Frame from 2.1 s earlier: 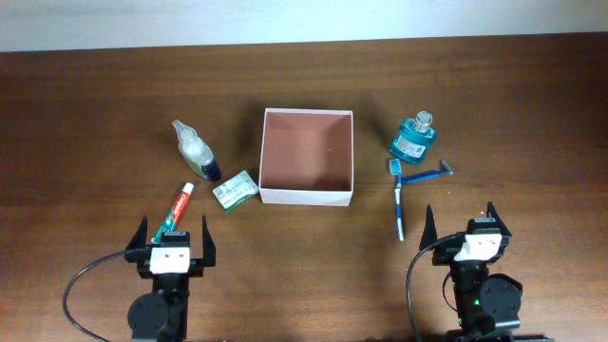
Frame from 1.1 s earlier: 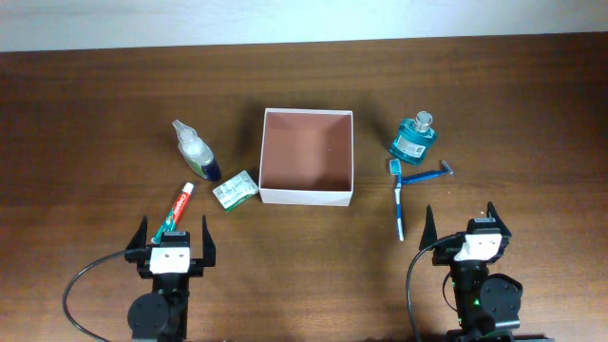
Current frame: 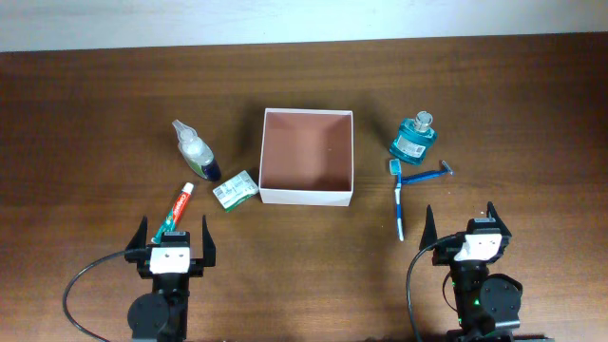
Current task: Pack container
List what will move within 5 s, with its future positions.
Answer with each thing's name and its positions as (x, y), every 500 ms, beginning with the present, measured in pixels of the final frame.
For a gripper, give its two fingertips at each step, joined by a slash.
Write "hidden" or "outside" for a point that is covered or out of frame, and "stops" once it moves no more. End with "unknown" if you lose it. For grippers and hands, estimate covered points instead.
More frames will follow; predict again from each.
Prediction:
robot's left gripper: (147, 218)/(201, 217) (140, 203)/(202, 207) (142, 123)/(206, 141) (177, 96)/(228, 114) (156, 124)/(182, 113) (158, 140)/(198, 120) (167, 139)/(193, 125) (173, 143)/(196, 131) (172, 139)/(195, 127) (173, 138)/(196, 126) (178, 141)/(197, 131)

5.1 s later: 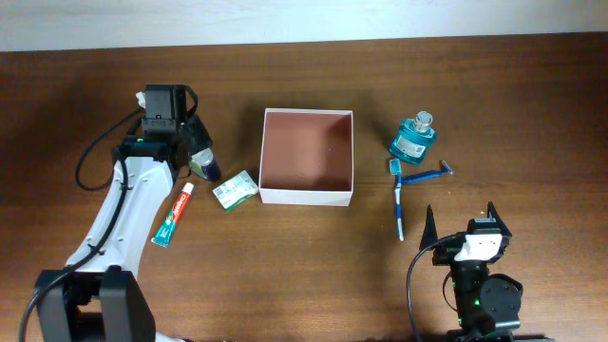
clear pump bottle with blue liquid: (198, 154) (194, 149) (191, 133) (231, 117) (254, 132) (250, 126) (250, 126) (250, 126) (250, 126) (248, 127) (242, 138)
white box with pink interior: (307, 156) (307, 156) (307, 156) (311, 155) (324, 154) (331, 154) stops
robot's left gripper: (179, 140)/(195, 132) (179, 134)/(190, 129) (162, 102)/(172, 97) (214, 77)/(231, 74) (278, 76)/(294, 80) (222, 81)/(241, 82) (224, 67)/(229, 67) (242, 61)/(242, 61) (241, 80)/(241, 80) (242, 99)/(242, 99) (224, 113)/(224, 113)

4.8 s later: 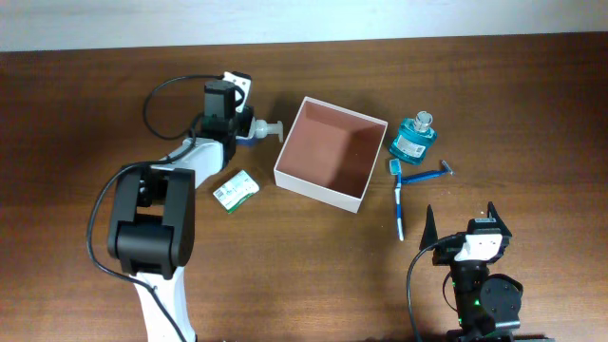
clear pump bottle with blue liquid: (245, 129) (237, 152) (232, 166) stops
green and white soap pack: (236, 191) (237, 199) (238, 203) stops
robot's left gripper: (234, 105)/(234, 105) (212, 131)/(212, 131) (182, 98)/(182, 98) (219, 106)/(219, 106) (217, 105)/(240, 118) (228, 118)/(252, 137) (247, 130)/(262, 145) (248, 132)/(267, 150) (251, 136)/(268, 155) (252, 132)/(268, 150) (255, 140)/(267, 153)

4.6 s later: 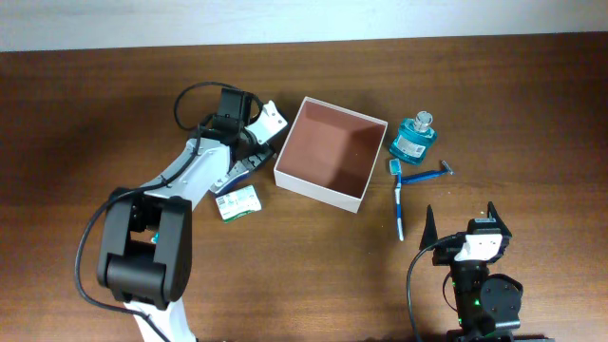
clear pump bottle with blue liquid: (236, 168) (233, 167) (230, 166) (222, 162) (219, 160) (219, 160) (219, 160) (218, 160) (215, 162) stops
robot's left gripper: (252, 134)/(269, 152) (255, 140)/(266, 153) (250, 140)/(258, 147) (247, 130)/(251, 133) (240, 111)/(245, 115) (212, 115)/(229, 123) (214, 125)/(239, 136) (221, 130)/(236, 136) (210, 132)/(240, 144) (200, 140)/(232, 153) (196, 147)/(235, 162)

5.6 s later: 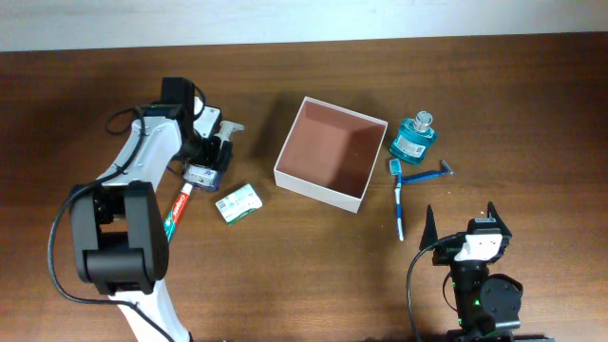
clear pump bottle with blue liquid: (210, 161) (210, 161) (210, 161) (210, 158) (207, 144) (223, 114) (271, 79) (324, 73) (343, 97) (350, 117) (351, 128)
robot's left gripper: (189, 155)/(228, 163) (194, 155)/(230, 163) (197, 162)/(232, 169) (201, 160)/(229, 165) (196, 142)/(225, 148) (192, 107)/(224, 113) (256, 62)/(289, 77) (310, 55)/(341, 75) (329, 84)/(352, 108) (348, 104)/(364, 131) (354, 116)/(361, 145)

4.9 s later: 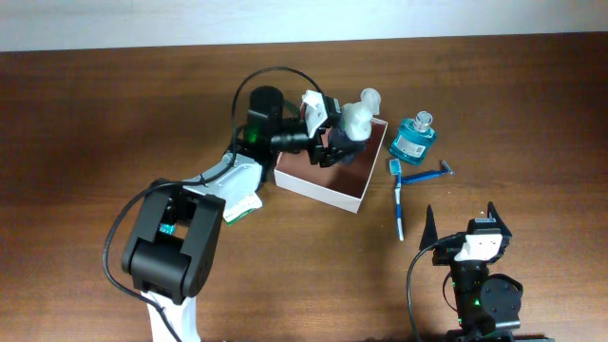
clear pump bottle with blue liquid: (352, 129) (357, 135) (363, 143) (364, 144) (362, 145) (356, 150) (350, 153) (348, 153) stops
robot's left gripper: (355, 116)/(364, 145) (356, 123)/(362, 152) (371, 131)/(374, 162) (370, 133)/(374, 163) (369, 133)/(373, 166) (369, 133)/(373, 168) (367, 133)/(373, 172) (360, 124)/(367, 163) (343, 117)/(351, 150) (341, 119)/(351, 153) (324, 120)/(341, 155)

